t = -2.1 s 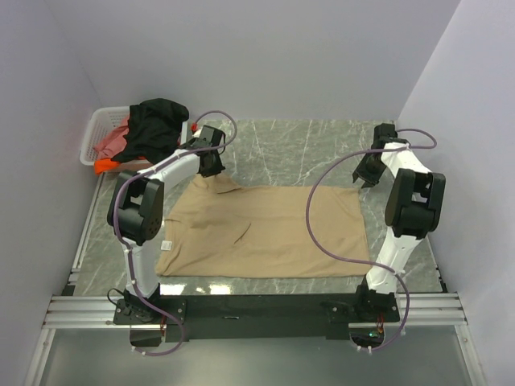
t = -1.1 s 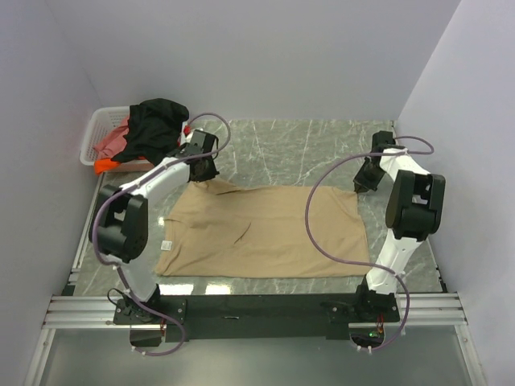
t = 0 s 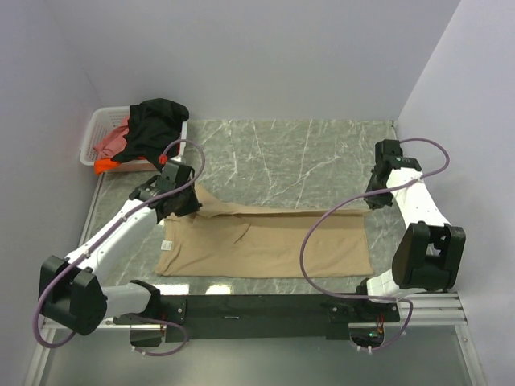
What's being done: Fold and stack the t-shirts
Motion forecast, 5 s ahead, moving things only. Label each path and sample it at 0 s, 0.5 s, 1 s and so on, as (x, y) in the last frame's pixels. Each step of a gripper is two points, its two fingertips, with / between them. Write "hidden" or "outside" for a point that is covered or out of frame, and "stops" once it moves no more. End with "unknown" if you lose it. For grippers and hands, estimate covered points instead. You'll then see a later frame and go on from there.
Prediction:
robot's left gripper: (198, 208)/(198, 208) (196, 218)/(196, 218) (182, 235)/(202, 229) (185, 221)/(211, 213) (178, 212)/(197, 204) (179, 229)/(194, 222) (185, 224)/(185, 223) (183, 230)/(183, 230) (175, 256)/(186, 245) (178, 252)/(190, 243) (207, 235)/(222, 234)
robot's right gripper: (373, 208)/(373, 208) (375, 219)/(375, 219) (371, 218)/(382, 219) (366, 215)/(381, 217) (304, 209)/(318, 209) (263, 220)/(277, 217) (261, 222)/(275, 219) (258, 228)/(272, 224) (253, 235)/(266, 231) (245, 233)/(259, 229) (265, 226)/(279, 225)

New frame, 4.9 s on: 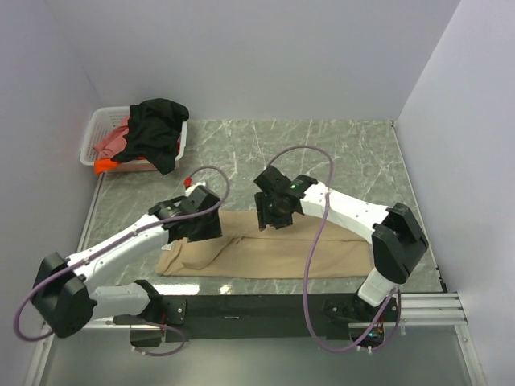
robot's left gripper: (204, 236)/(219, 233) (219, 240)/(228, 241) (217, 249)/(226, 251) (216, 248)/(225, 249) (214, 248)/(221, 250) (214, 250)/(221, 252) (216, 252)/(216, 252) (214, 238)/(214, 238) (204, 226)/(204, 226) (195, 214)/(209, 214) (209, 239)/(219, 240)
robot's right gripper: (261, 229)/(275, 227) (271, 225)/(285, 226) stops

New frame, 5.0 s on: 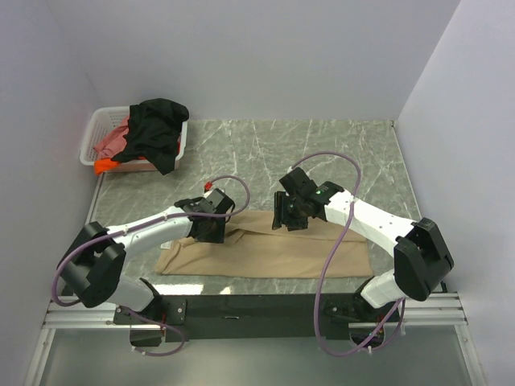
robot's left gripper: (208, 239)/(219, 240) (206, 237)/(218, 238) (208, 234)/(213, 234) (213, 233)/(213, 233) (226, 245)/(226, 245) (235, 253)/(235, 253) (218, 242)/(237, 240) (187, 265)/(205, 257) (193, 267)/(208, 259) (201, 261)/(203, 260) (199, 261)/(202, 258)

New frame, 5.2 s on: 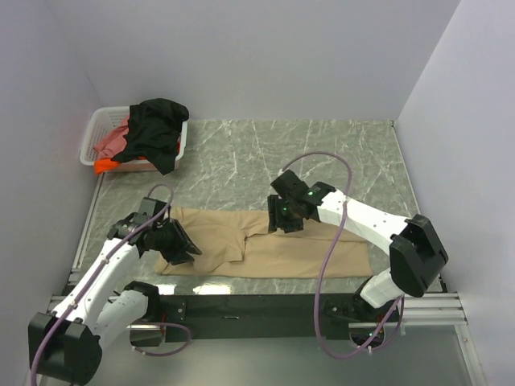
tan t-shirt: (264, 244) (264, 244) (264, 244) (265, 243) (265, 242) (265, 240) (264, 239) (264, 239) (270, 231) (265, 225) (258, 220)
robot's left gripper: (194, 259)/(200, 253) (184, 254)/(192, 247) (190, 237)/(196, 232) (201, 235)/(206, 232) (202, 232)/(207, 229) (204, 228)/(209, 226) (192, 213)/(200, 209) (200, 236)/(207, 232) (214, 204)/(221, 201) (228, 170)/(234, 168) (241, 154)/(252, 151)
robot's right gripper: (269, 231)/(283, 231) (235, 252)/(249, 249) (233, 259)/(245, 256) (239, 259)/(239, 259) (245, 256)/(245, 256) (252, 259)/(260, 255) (285, 228)/(294, 227) (294, 233)/(303, 233) (293, 234)/(302, 234) (273, 247)/(282, 247) (257, 240)/(265, 240)

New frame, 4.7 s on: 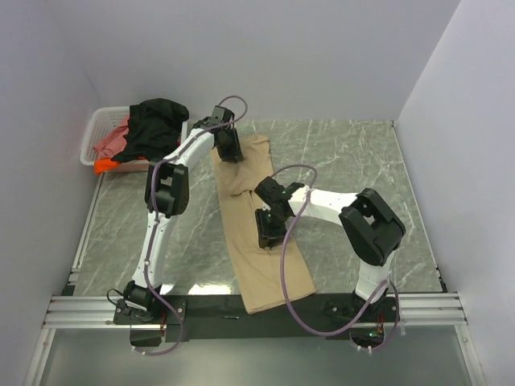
tan t-shirt: (259, 224) (258, 217) (257, 217) (256, 213) (251, 200) stops
robot's left gripper: (236, 162)/(243, 160) (239, 149)/(253, 145) (242, 178)/(257, 174) (244, 173)/(260, 170) (242, 158)/(257, 153) (238, 150)/(256, 144) (218, 227)/(240, 224) (201, 249)/(223, 243) (201, 269)/(222, 263) (207, 269)/(224, 265) (217, 269)/(223, 267)
robot's right gripper: (260, 247)/(268, 247) (256, 229)/(265, 228) (266, 242)/(275, 241) (260, 240)/(269, 239) (256, 223)/(265, 223) (268, 214)/(277, 214) (281, 262)/(291, 262) (278, 264)/(287, 265) (282, 266)/(288, 267) stops

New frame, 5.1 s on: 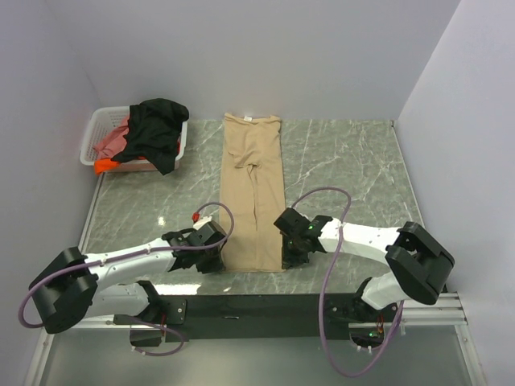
tan t-shirt: (253, 196) (254, 202) (253, 216) (252, 204) (252, 193) (252, 189) (252, 187) (252, 187) (252, 188) (253, 189) (257, 198)
robot's left gripper: (220, 269)/(224, 268) (224, 272)/(224, 272) (226, 299)/(226, 299) (236, 257)/(236, 257) (233, 216)/(233, 216) (221, 199)/(221, 199) (216, 196)/(227, 193) (230, 188)/(255, 182) (254, 218)/(277, 218) (263, 232)/(286, 236) (268, 243)/(291, 248)
robot's right gripper: (284, 267)/(284, 267) (290, 269)/(290, 269) (297, 282)/(297, 282) (287, 249)/(287, 249) (280, 203)/(280, 203) (279, 191)/(279, 191) (278, 184)/(281, 184) (275, 181)/(285, 181) (260, 190)/(269, 191) (259, 191)/(268, 192) (264, 199)/(273, 201)

